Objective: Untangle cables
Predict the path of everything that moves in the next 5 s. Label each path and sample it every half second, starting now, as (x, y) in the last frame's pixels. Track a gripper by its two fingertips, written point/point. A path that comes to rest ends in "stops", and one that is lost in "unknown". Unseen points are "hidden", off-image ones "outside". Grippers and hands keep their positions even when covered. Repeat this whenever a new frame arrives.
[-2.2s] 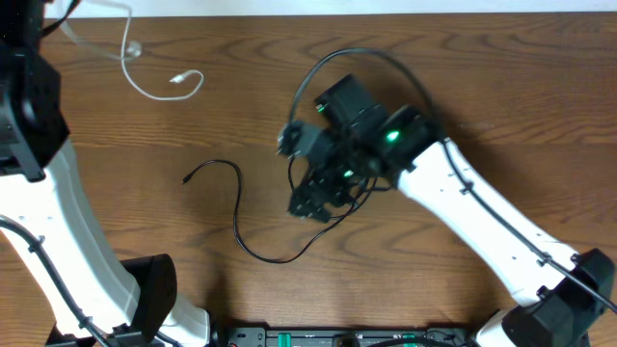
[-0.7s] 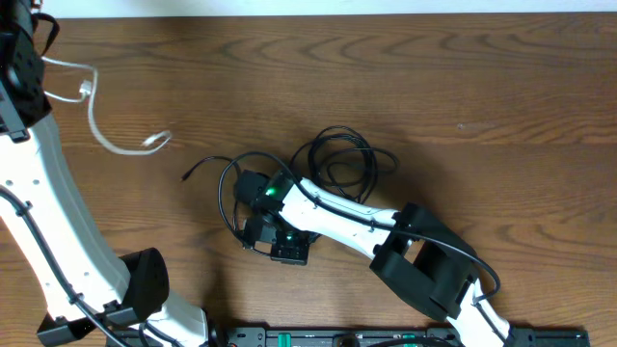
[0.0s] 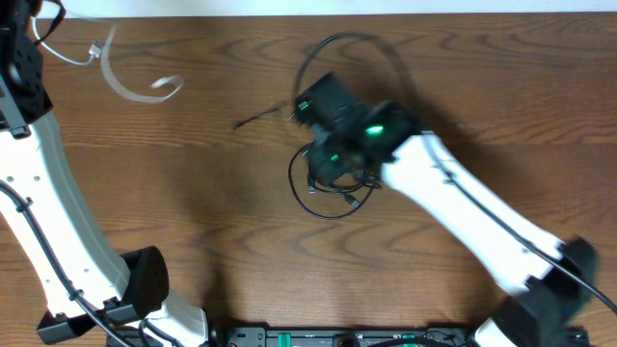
white cable: (104, 60) (99, 65) (151, 44) (194, 31) (156, 47) (108, 49) stops
short black cable: (305, 145) (326, 169) (325, 185) (316, 191) stops
robot's left gripper: outside outside outside outside outside (30, 35)/(64, 7) (89, 38)/(122, 11) (192, 88)/(220, 64) (244, 72)/(278, 60) (211, 139)/(265, 135) (219, 209)/(258, 191)
robot's right gripper: (326, 153)/(326, 153) (332, 151)/(332, 151) (300, 169)/(328, 154) (297, 182)/(334, 161) (298, 186)/(339, 164) (300, 188)/(341, 166) (302, 191)/(344, 169) (335, 166)/(381, 156) (382, 168)/(430, 168) (380, 164)/(428, 164) (358, 173)/(405, 168)

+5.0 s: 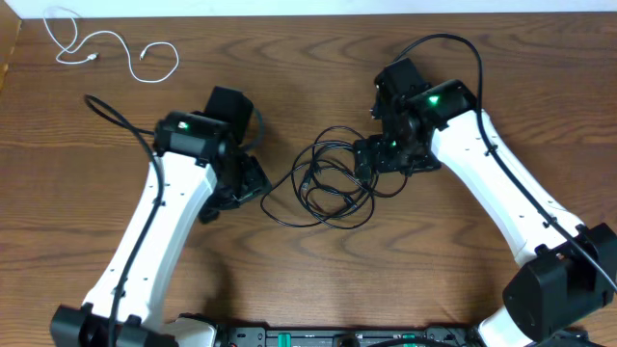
short black cable: (316, 191) (316, 191) (316, 191) (316, 191) (316, 191) (316, 183) (313, 146) (306, 130) (298, 114) (275, 130) (248, 153)
long black cable: (339, 179) (339, 179) (339, 179) (339, 179) (339, 179) (338, 178) (330, 174) (322, 184) (313, 195) (327, 196) (345, 196)
robot's left gripper: (219, 209)/(258, 191) (244, 217)/(269, 201) (258, 216)/(275, 205) (267, 217)/(279, 209) (270, 215)/(276, 211) (276, 196)/(278, 196) (306, 118)/(308, 118) (321, 53)/(322, 52) outside (195, 5)/(197, 5) (92, 79)/(93, 77)
robot's right gripper: (358, 173)/(405, 168) (350, 161)/(397, 155) (350, 160)/(396, 154) (350, 160)/(396, 154) (350, 160)/(396, 154) (350, 160)/(396, 154) (344, 156)/(389, 150) (328, 165)/(372, 156) (323, 175)/(362, 165) (352, 206)/(379, 201) (413, 189)/(442, 192)

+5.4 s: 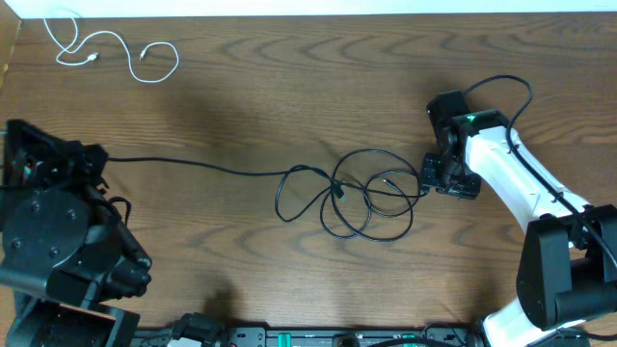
short black cable: (227, 172) (219, 194) (222, 172) (229, 139) (242, 138) (259, 158) (276, 179) (286, 185) (295, 187) (305, 189) (304, 185)
long black cable: (361, 196) (364, 201) (368, 203) (372, 204) stops
robot's left gripper: (21, 123)/(22, 120) outside outside (85, 42)/(87, 41) (180, 60)/(182, 60) (210, 74)/(211, 72) (244, 80)/(245, 78) (266, 85)/(266, 84) (280, 91)/(280, 89) stops
robot's right gripper: (428, 188)/(455, 193) (435, 192)/(435, 192) (461, 188)/(461, 188) (406, 184)/(432, 187) (377, 189)/(419, 190) (365, 158)/(405, 143) (307, 155)/(332, 122) (273, 164)/(292, 135) (276, 145)/(285, 133) (279, 141)/(283, 136) (281, 140)/(281, 140)

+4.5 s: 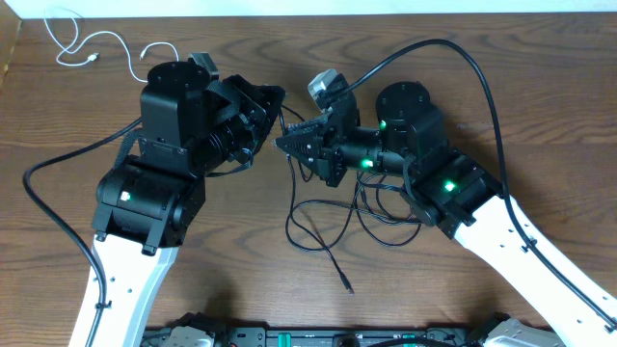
short black cable: (305, 189) (304, 185) (304, 182) (305, 185) (308, 191) (310, 195) (310, 197) (310, 198) (309, 200) (309, 199) (309, 166)
robot's left gripper: (282, 92)/(283, 91) (281, 94)/(284, 89) (254, 111)/(268, 89) (267, 107)/(288, 94) (281, 122)/(303, 114) (288, 128)/(309, 125) (297, 133)/(316, 132) (299, 145)/(318, 146) (304, 148)/(313, 148) (308, 148)/(310, 148) (308, 106)/(310, 106)
robot's right gripper: (279, 141)/(283, 136) (281, 140)/(281, 140) (288, 141)/(288, 141) (289, 149)/(289, 149) (288, 159)/(288, 159) (297, 162)/(297, 162) (297, 179)/(297, 179) (298, 181)/(298, 181) (297, 179)/(297, 179) (297, 179)/(297, 179) (294, 180)/(314, 152)

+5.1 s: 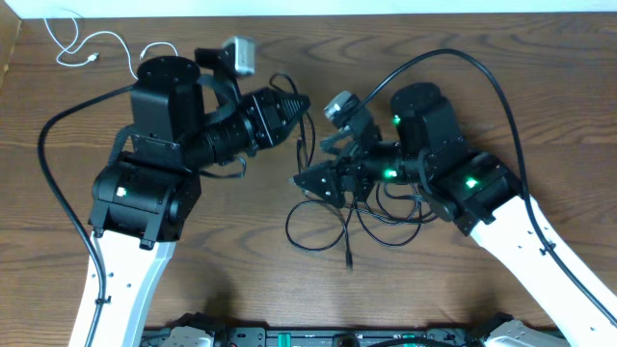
short black cable: (308, 159) (290, 93) (295, 81) (316, 86) (337, 92) (343, 95) (348, 98) (348, 103) (342, 109) (351, 106) (343, 118)
robot's left gripper: (306, 96)/(307, 96) (277, 17)/(278, 16) outside outside outside (322, 13)/(323, 11) (348, 26)/(349, 25) (350, 28)/(351, 27) stops
robot's right gripper: (299, 177)/(324, 147) (353, 149)/(387, 135) (358, 152)/(393, 140) (327, 134)/(359, 113) (332, 114)/(367, 105) (352, 104)/(380, 98) (350, 107)/(371, 103) (347, 112)/(371, 110) (332, 115)/(352, 113) (354, 104)/(372, 103) (345, 113)/(363, 109)

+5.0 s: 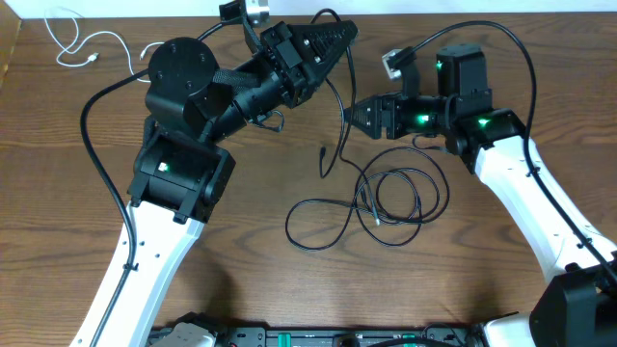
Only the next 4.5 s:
short black cable: (343, 118) (351, 104) (350, 107) (348, 110) (348, 112) (349, 112) (324, 100) (279, 95) (273, 74) (201, 71)
robot's left gripper: (352, 30)/(353, 29) (352, 30)/(353, 29) (352, 30)/(353, 29) (352, 30)/(353, 29) (352, 30)/(353, 29) (317, 21)/(317, 20) (288, 8)/(288, 7) outside outside (158, 5)/(159, 4)
robot's right gripper: (345, 113)/(363, 109) (369, 102)/(390, 104) (337, 118)/(352, 112) (330, 126)/(344, 120) (341, 124)/(341, 124) (383, 127)/(383, 127) (376, 130)/(385, 130) (367, 133)/(386, 132) (354, 140)/(373, 138) (352, 141)/(371, 139)

